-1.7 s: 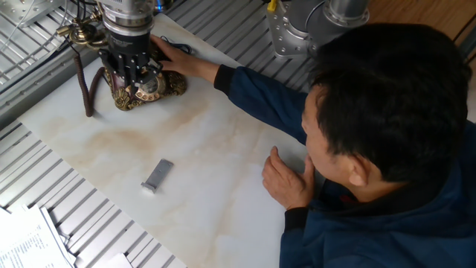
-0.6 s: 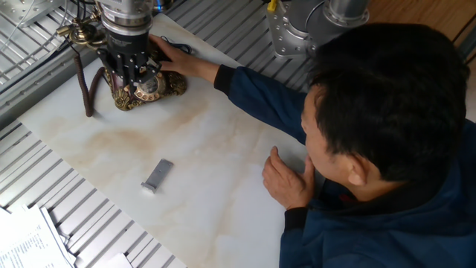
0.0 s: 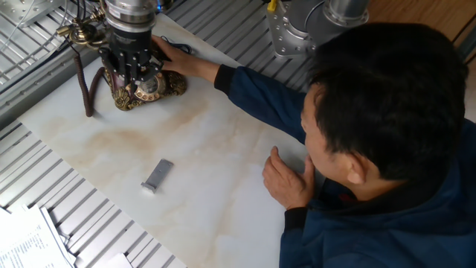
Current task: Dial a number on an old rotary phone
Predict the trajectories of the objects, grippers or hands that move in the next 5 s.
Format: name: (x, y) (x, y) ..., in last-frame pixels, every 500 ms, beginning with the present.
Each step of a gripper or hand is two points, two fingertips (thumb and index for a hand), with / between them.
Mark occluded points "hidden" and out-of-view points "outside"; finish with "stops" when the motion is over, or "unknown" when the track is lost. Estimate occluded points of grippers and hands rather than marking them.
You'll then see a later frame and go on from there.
wooden stick: (132, 87) (135, 86) (137, 86) (138, 86) (140, 87) (144, 88) (145, 89) (145, 90) (148, 92) (153, 96) (154, 102)
hand on the left: (159, 65)/(151, 36) (160, 65)/(152, 36) (160, 65)/(152, 36) (161, 65)/(152, 36) (161, 65)/(153, 36) (161, 65)/(153, 36) (161, 58)/(155, 34) (155, 57)/(148, 36) (157, 58)/(150, 36) (161, 58)/(154, 35) (164, 59)/(158, 35)
gripper: (133, 90)/(132, 90) (135, 93)/(134, 93) (135, 88)/(134, 87) (136, 86)/(135, 86) (139, 87)/(138, 86) (144, 88)/(143, 88) (145, 91)/(144, 91) (146, 93)/(145, 93) (150, 95)/(149, 95) (155, 100)/(154, 100) (157, 106)/(156, 105)

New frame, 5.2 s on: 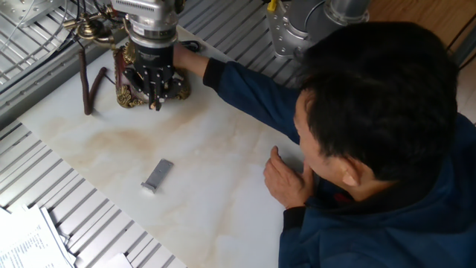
wooden stick: (155, 104) (152, 111) (152, 113) (150, 110) (133, 97) (121, 92) (128, 89) (137, 82) (142, 79) (148, 86) (153, 93)
hand on the left: (164, 60)/(158, 36) (165, 60)/(159, 36) (165, 60)/(159, 35) (161, 60)/(158, 31) (150, 53)/(152, 28) (154, 57)/(157, 33) (221, 103)/(222, 92) (299, 138)/(293, 136) (299, 137)/(293, 136) (291, 139)/(283, 135) (282, 142)/(274, 137)
hand on the right: (306, 159)/(274, 147) (306, 159)/(275, 146) (306, 159)/(275, 146) (306, 159)/(275, 147) (306, 157)/(276, 147) (306, 155)/(277, 146) (306, 154)/(277, 146) (303, 155)/(280, 147) (303, 156)/(283, 147) (303, 159)/(287, 151) (302, 162)/(291, 154)
gripper: (156, 108)/(155, 107) (154, 114)/(153, 113) (153, 116)/(152, 116) (150, 114)/(149, 114) (138, 99)/(137, 99) (124, 94)/(123, 94) (131, 88)/(130, 88) (136, 84)/(136, 83) (141, 81)/(140, 81) (144, 79)/(144, 78) (154, 95)/(153, 94)

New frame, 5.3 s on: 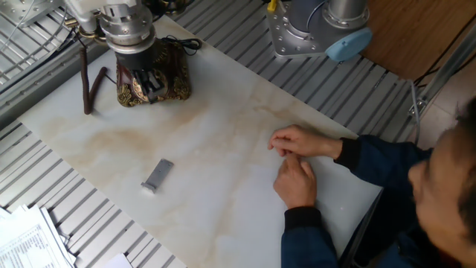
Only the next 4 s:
wooden stick: (152, 96) (180, 118) stops
gripper: (155, 105)/(144, 91) (139, 100)/(139, 99) (126, 86)/(126, 86) (132, 89)/(131, 89) (141, 91)/(140, 90) (149, 91)/(149, 90) (155, 92)/(154, 91) (163, 97)/(163, 96) (163, 98)/(163, 97)

